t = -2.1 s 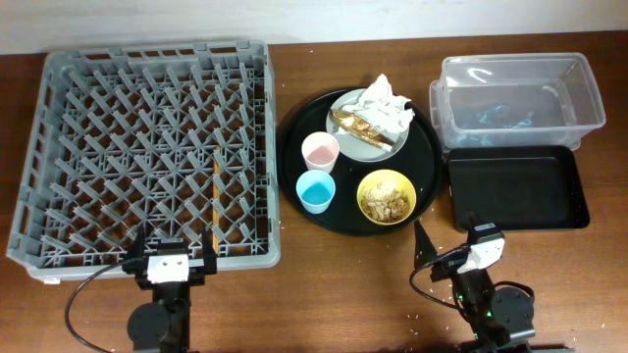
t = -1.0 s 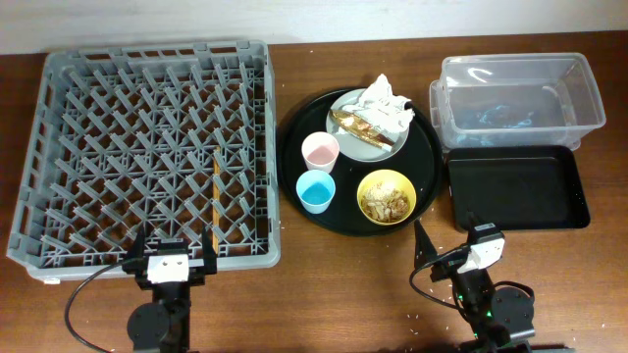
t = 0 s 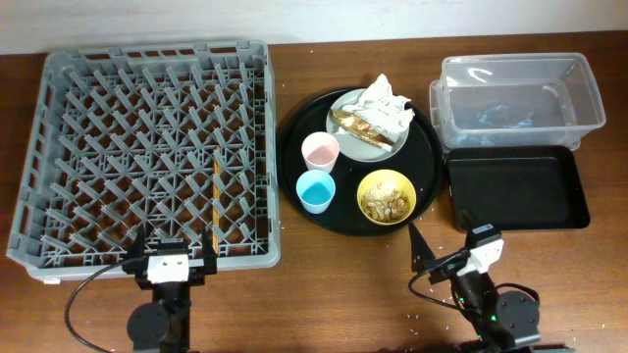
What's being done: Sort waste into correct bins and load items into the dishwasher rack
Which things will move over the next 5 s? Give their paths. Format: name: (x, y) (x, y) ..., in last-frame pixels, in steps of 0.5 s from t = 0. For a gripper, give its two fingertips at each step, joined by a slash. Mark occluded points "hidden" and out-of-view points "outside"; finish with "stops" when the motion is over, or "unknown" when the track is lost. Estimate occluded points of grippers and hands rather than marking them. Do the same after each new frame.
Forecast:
gold foil wrapper: (362, 129) (362, 129) (362, 129) (362, 129) (361, 129) (360, 128) (367, 120) (373, 112) hidden (498, 116) (498, 116)
robot's right gripper: (412, 224)/(459, 206) (416, 211)/(468, 187) (395, 155)/(441, 130) (374, 125)/(414, 104) (373, 145)/(400, 132) (371, 144)/(393, 135) (377, 147)/(386, 143) (384, 143)/(384, 143) (433, 93)/(433, 93) (490, 73)/(510, 101) (400, 75)/(437, 87)

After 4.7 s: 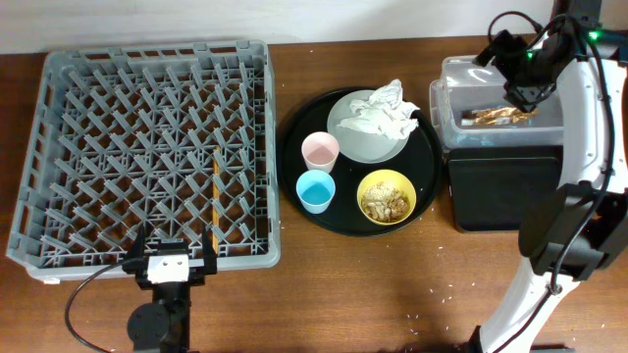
crumpled white napkin: (381, 113) (381, 114) (381, 115) (409, 106) (457, 91) (491, 101) (501, 112) stops
robot's right gripper: (470, 61)/(500, 92) (360, 87)/(401, 87) (362, 118)/(395, 112) (376, 128)/(376, 128) (403, 84)/(403, 84) (505, 75)/(522, 85) (460, 82)/(495, 104) (395, 135)/(436, 141) (349, 186)/(374, 186) (353, 199)/(371, 199) (358, 205)/(371, 205)

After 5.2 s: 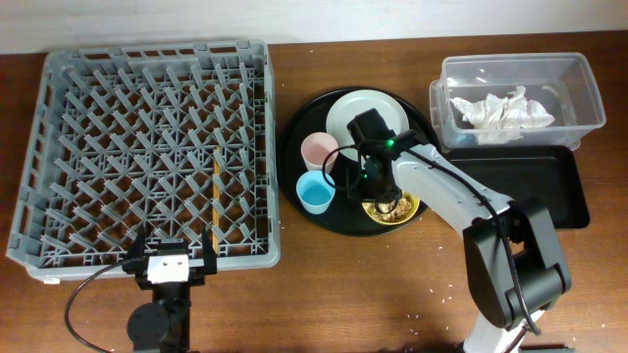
yellow bowl: (391, 197) (391, 197) (391, 197) (402, 194) (444, 182) (478, 174) (483, 168) (495, 164) (493, 162) (483, 161) (436, 169)
food scraps: (390, 204) (390, 204) (391, 204) (403, 200) (449, 190) (488, 187) (496, 202) (489, 200) (489, 198) (494, 197) (496, 197)
robot's right gripper: (356, 195)/(369, 195) (357, 195)/(368, 195) (359, 198)/(366, 198) (369, 198)/(369, 198) (415, 173)/(415, 173) (477, 163)/(477, 163) (476, 158)/(476, 158) (486, 151)/(486, 151) (514, 154)/(514, 154) (492, 151)/(492, 151) (434, 154)/(434, 155)

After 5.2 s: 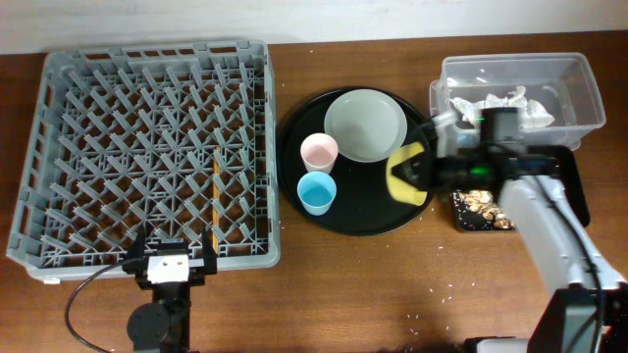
yellow bowl: (407, 175) (395, 190) (387, 194) stops
blue cup: (316, 193) (316, 193) (316, 193) (316, 193) (316, 193) (320, 184) (328, 168) (332, 161) (325, 160) (295, 168) (266, 173)
robot's left gripper: (144, 227)/(200, 224) (144, 227)/(200, 224) (144, 227)/(200, 224) (144, 228)/(200, 224) (144, 227)/(200, 224) (144, 227)/(200, 224) (154, 223)/(210, 224) (206, 163)/(248, 166) (274, 171)/(273, 159) (276, 175)/(270, 152) (273, 170)/(269, 155)
robot's right gripper: (391, 173)/(391, 173) (368, 195)/(368, 195) (361, 183)/(378, 181) (332, 178)/(357, 172) (328, 195)/(336, 193) (331, 195)/(332, 195) (350, 168)/(350, 168) (356, 162)/(356, 162) (347, 160)/(347, 160) (310, 160)/(310, 159) (284, 170)/(284, 170)

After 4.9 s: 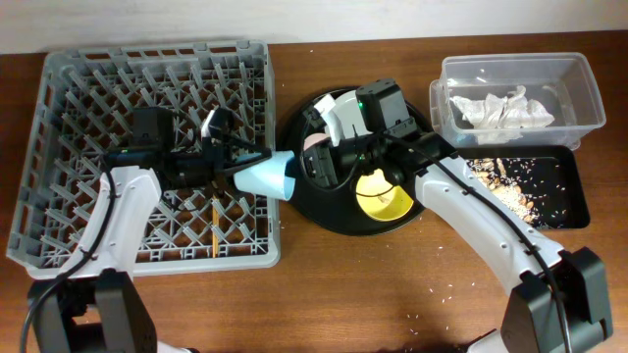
blue cup: (267, 176) (262, 166) (264, 161) (268, 161) (264, 159) (260, 156) (252, 165) (240, 188) (241, 201) (250, 205) (250, 204)
robot's left gripper: (275, 172)/(271, 155) (276, 177)/(270, 153) (275, 176)/(270, 155) (277, 176)/(271, 155) (276, 174)/(272, 157) (274, 167)/(273, 154) (211, 158)/(237, 148) (208, 185)/(241, 181) (220, 199)/(251, 196) (213, 193)/(262, 192) (204, 162)/(255, 158)
robot's right gripper: (285, 171)/(285, 171) (281, 158)/(281, 158) (283, 161)/(284, 161) (288, 166)/(288, 166) (290, 166)/(291, 166) (301, 162)/(309, 157) (349, 164)/(372, 166) (354, 166)/(387, 168) (355, 167)/(388, 169) (345, 157)/(376, 160) (331, 162)/(342, 164)

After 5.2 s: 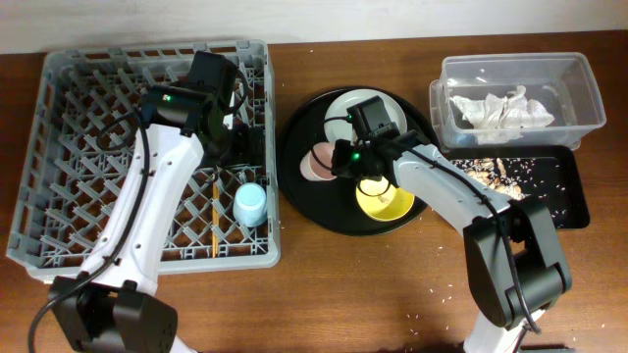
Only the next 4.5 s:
pink cup: (320, 162) (321, 145) (318, 135) (308, 128) (283, 133) (281, 133) (271, 140) (238, 148) (240, 156) (243, 160)
robot's left gripper: (203, 162)/(255, 158) (238, 156)/(282, 146) (270, 140)/(287, 131) (286, 140)/(296, 134) (286, 140)/(294, 135) (287, 141)/(294, 137) (255, 143)/(278, 141) (216, 150)/(248, 149) (220, 151)/(256, 150) (221, 143)/(261, 141)
robot's right gripper: (337, 164)/(337, 165) (339, 147)/(339, 147) (333, 130)/(333, 130) (324, 124)/(324, 124) (291, 133)/(291, 133) (287, 123)/(293, 122) (315, 132)/(340, 142) (340, 143)/(371, 154) stops

